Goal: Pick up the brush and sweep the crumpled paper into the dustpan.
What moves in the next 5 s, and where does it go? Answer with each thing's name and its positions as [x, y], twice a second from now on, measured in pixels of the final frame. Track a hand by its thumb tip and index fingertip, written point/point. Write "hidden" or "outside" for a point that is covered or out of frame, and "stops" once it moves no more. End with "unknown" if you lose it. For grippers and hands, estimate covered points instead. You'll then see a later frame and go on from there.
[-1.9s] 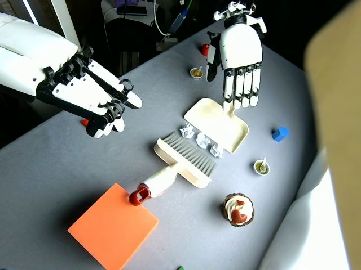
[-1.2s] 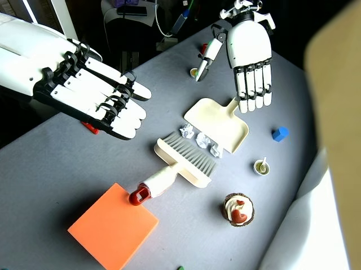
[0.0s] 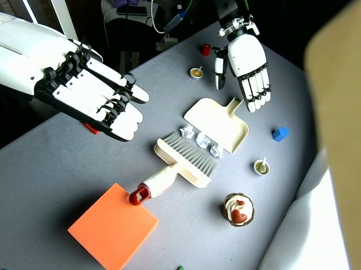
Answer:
cream dustpan: [218, 124] [218, 124] [218, 124] [218, 124] [213, 118] [209, 114] [211, 115] [214, 119] [218, 123] [223, 128] [226, 129]
left robot hand: [102, 91]/[146, 99] [102, 91]/[147, 98] [102, 91]/[147, 98] [102, 90]/[148, 95] [102, 90]/[149, 94] [103, 92]/[150, 96] [111, 101]/[157, 96] [118, 115]/[166, 102] [123, 128]/[172, 113] [128, 141]/[178, 123] [137, 158]/[182, 142]
right robot hand: [219, 88]/[252, 111] [221, 91]/[252, 110] [217, 96]/[245, 115] [215, 98]/[241, 116] [220, 97]/[236, 110] [224, 97]/[235, 106] [227, 98]/[237, 108] [232, 100]/[243, 111] [238, 103]/[248, 114] [244, 107]/[254, 117] [247, 108]/[257, 118]

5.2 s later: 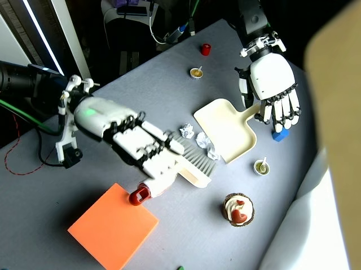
cream hand brush with red tip: [176, 167] [176, 167] [176, 167] [176, 167] [176, 167] [177, 168] [178, 168] [176, 163] [173, 162] [174, 165] [181, 150]
crumpled paper ball: [187, 131] [187, 131] [187, 131] [187, 131] [187, 131] [187, 131] [187, 131] [186, 130] [181, 126] [181, 126] hidden
crumpled paper ball: [214, 152] [214, 152] [211, 152] [212, 151] [212, 150] [212, 150] [213, 150] [218, 144] [219, 145] [220, 145] hidden
left robot hand: [141, 166]/[182, 151] [144, 172]/[186, 161] [146, 183]/[191, 180] [150, 183]/[201, 183] [153, 180]/[205, 184] [155, 182]/[206, 186] [156, 184]/[206, 188] [164, 195]/[181, 190] [161, 199]/[177, 191] [164, 206]/[180, 193] [182, 189]/[189, 174]
right robot hand: [248, 107]/[258, 118] [248, 108]/[258, 118] [241, 110]/[252, 121] [246, 110]/[256, 120] [249, 109]/[259, 119] [249, 109]/[260, 119] [249, 109]/[260, 119] [250, 109]/[261, 119] [250, 109]/[261, 119] [251, 109]/[262, 118] [252, 107]/[263, 116]

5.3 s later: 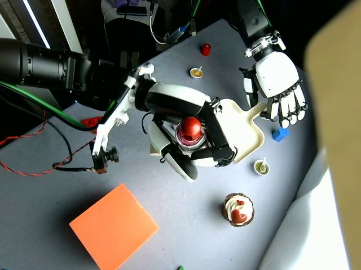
cream hand brush with red tip: [186, 141] [189, 140] [193, 138] [206, 137] [218, 134] [217, 131] [215, 129] [199, 121] [187, 122] [193, 120] [204, 116]
cream dustpan: [234, 129] [236, 128] [235, 128] [229, 129] [225, 130] [220, 130] [215, 129] stops
left robot hand: [192, 178]/[195, 162] [194, 176]/[197, 161] [198, 169]/[201, 155] [212, 168]/[213, 152] [225, 164]/[226, 148] [223, 163]/[224, 146] [221, 163]/[223, 145] [205, 155]/[205, 136] [191, 152]/[193, 135] [198, 146]/[200, 130] [211, 138]/[211, 122]
right robot hand: [253, 106]/[263, 115] [254, 104]/[265, 113] [253, 104]/[263, 113] [247, 104]/[259, 113] [243, 103]/[256, 114] [238, 103]/[251, 114] [234, 103]/[246, 114] [230, 104]/[241, 114] [230, 105]/[240, 114] [231, 104]/[242, 114] [232, 104]/[244, 114]

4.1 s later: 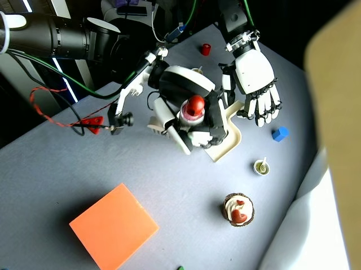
cream hand brush with red tip: [184, 123] [195, 119] [206, 115] [213, 115] [216, 114] [211, 120] [210, 125] [193, 123] [196, 116] [204, 117] [212, 118]
left robot hand: [188, 152]/[191, 136] [201, 145]/[202, 128] [213, 137]/[214, 121] [221, 138]/[221, 122] [223, 137]/[224, 122] [218, 148]/[218, 133] [217, 158]/[218, 143] [195, 157]/[199, 144] [199, 146]/[203, 132] [208, 145]/[212, 132] [216, 145]/[220, 132]

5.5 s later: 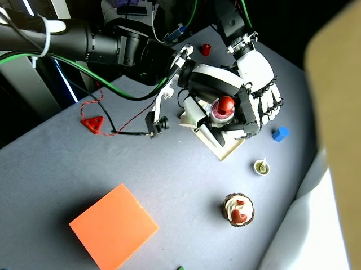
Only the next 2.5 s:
cream hand brush with red tip: [214, 119] [199, 121] [158, 122] [146, 135] [156, 148] [163, 182]
crumpled paper ball: hidden hidden [198, 111] [197, 117] stops
crumpled paper ball: hidden hidden [218, 119] [216, 125] stops
left robot hand: [221, 146]/[225, 133] [199, 163]/[202, 151] [144, 165]/[144, 161] [127, 172]/[131, 171] [131, 156]/[156, 159] [117, 132]/[174, 146]
right robot hand: [232, 104]/[241, 113] [232, 104]/[243, 113] [233, 104]/[244, 112] [232, 107]/[256, 123] [238, 106]/[266, 124] [244, 105]/[273, 124]

